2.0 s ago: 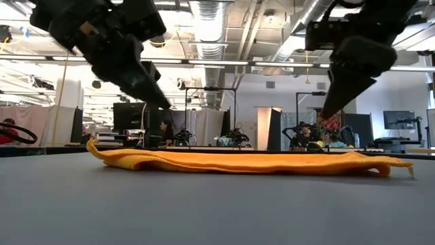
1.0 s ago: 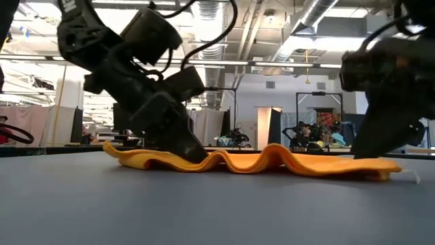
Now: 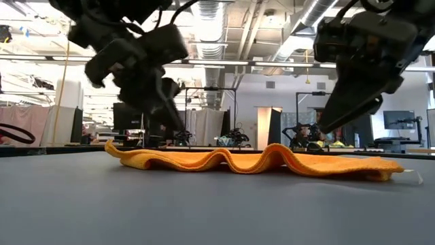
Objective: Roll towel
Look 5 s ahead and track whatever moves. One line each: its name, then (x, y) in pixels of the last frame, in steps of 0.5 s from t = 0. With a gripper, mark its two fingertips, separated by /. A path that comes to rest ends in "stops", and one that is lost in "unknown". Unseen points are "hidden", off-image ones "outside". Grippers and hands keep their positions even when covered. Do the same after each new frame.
robot's left gripper: (182, 131)/(177, 130) (139, 162)/(134, 165) (146, 158)/(143, 160) (183, 110)/(183, 110) (160, 76)/(156, 73) (172, 138)/(163, 144) (172, 146)/(163, 154) (165, 151)/(164, 152) (188, 125)/(188, 125) (164, 133)/(164, 133) (135, 131)/(131, 134)
robot's right gripper: (320, 128)/(322, 135) (318, 179)/(321, 180) (320, 176)/(323, 177) (335, 166)/(338, 166) (331, 152)/(333, 151) (324, 151)/(326, 149) (322, 150)/(325, 149) (326, 151)/(328, 149) (283, 127)/(286, 129) (304, 198)/(308, 194) (307, 196)/(310, 191)

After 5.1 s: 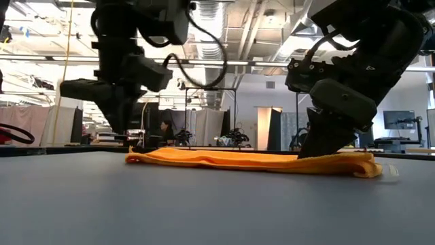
robot's left gripper: (124, 128)/(119, 131) (134, 141)/(129, 141) (136, 146)/(132, 150) (138, 159)/(129, 169) (131, 166)/(130, 168) (116, 150)/(116, 150) (89, 154)/(82, 154) (112, 151)/(101, 151) (116, 158)/(107, 161) (124, 165)/(121, 165) (122, 129)/(122, 129)

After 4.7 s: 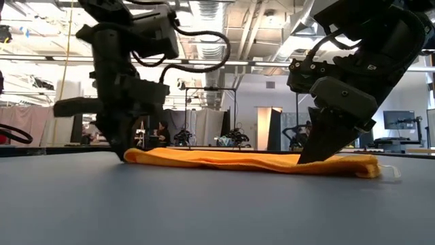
robot's left gripper: (127, 158)/(127, 158) (106, 130)/(106, 130) (86, 146)/(82, 146) (128, 158)/(128, 158) (132, 171)/(132, 171) (125, 163)/(125, 163) (129, 160)/(129, 160) (132, 151)/(132, 151) stops
robot's right gripper: (314, 200)/(317, 196) (314, 200)/(317, 196) (317, 201)/(320, 196) (316, 199)/(318, 195) (315, 199)/(317, 195) (315, 199)/(317, 195) (315, 198)/(317, 195) (314, 198)/(316, 195) (310, 195)/(313, 192) (314, 165)/(313, 159) (221, 125)/(228, 126)

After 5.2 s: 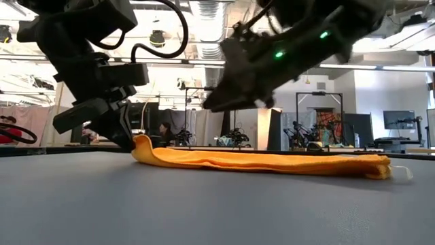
orange towel: (258, 162) (257, 162) (256, 162) (254, 162) (253, 162) (251, 162) (248, 162) (238, 162) (220, 162) (213, 163) (213, 163)
robot's left gripper: (134, 148)/(134, 148) (136, 147)/(136, 147) (133, 147)/(133, 147) (138, 124)/(138, 124) (129, 155)/(129, 155) (119, 169)/(119, 169) (102, 180)/(102, 180) (76, 175)/(76, 175) (71, 150)/(70, 149) (85, 147)/(83, 147) (95, 145)/(81, 147)
robot's right gripper: (200, 108)/(208, 113) (151, 136)/(161, 140) (128, 165)/(140, 165) (133, 173)/(145, 173) (133, 175)/(145, 175) (136, 168)/(147, 169) (140, 133)/(151, 136) (152, 154)/(163, 155) (148, 149)/(160, 151) (218, 115)/(224, 118) (249, 109)/(254, 114)

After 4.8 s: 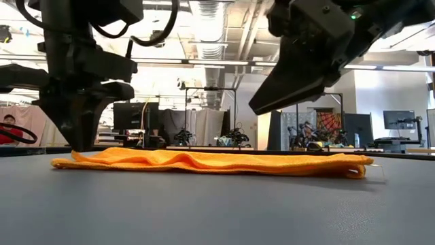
robot's left gripper: (89, 148)/(81, 150) (90, 144)/(72, 146) (88, 151)/(71, 154) (89, 151)/(84, 152) (94, 139)/(94, 139) (95, 115)/(95, 115) (86, 121)/(86, 121) (87, 139)/(71, 143) (84, 147)/(66, 152) (83, 150)/(64, 155) (79, 152)/(69, 154)
robot's right gripper: (250, 108)/(254, 114) (251, 112)/(255, 117) (307, 144)/(305, 146) (378, 136)/(367, 138) (409, 136)/(391, 139) (409, 139)/(391, 141) (394, 140)/(380, 140) (387, 140)/(375, 140) (386, 140)/(374, 140) (380, 140)/(369, 140) (380, 140)/(369, 140)

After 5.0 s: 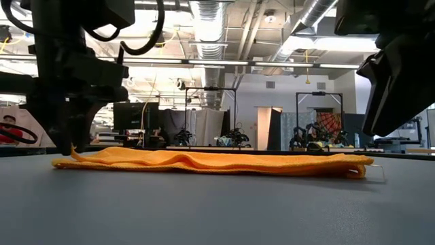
orange towel: (213, 163) (213, 163) (209, 160) (206, 158) (207, 160) (209, 161) (209, 161) (210, 162) (210, 162) (217, 158) (222, 155)
robot's left gripper: (79, 152)/(69, 154) (87, 146)/(87, 146) (82, 117)/(82, 117) (67, 117)/(67, 117) (60, 142)/(60, 142) (48, 164)/(48, 164) (50, 164)/(50, 164) (50, 164)/(50, 164) (50, 164)/(50, 164) (48, 164)/(48, 164) (45, 164)/(45, 164)
robot's right gripper: (380, 140)/(369, 140) (380, 140)/(369, 140) (380, 140)/(369, 140) (374, 139)/(363, 138) (376, 140)/(366, 139) (380, 143)/(369, 142) (375, 156)/(359, 150) (367, 160)/(350, 154) (367, 201)/(356, 191) (360, 151)/(360, 151) (356, 133)/(356, 133)

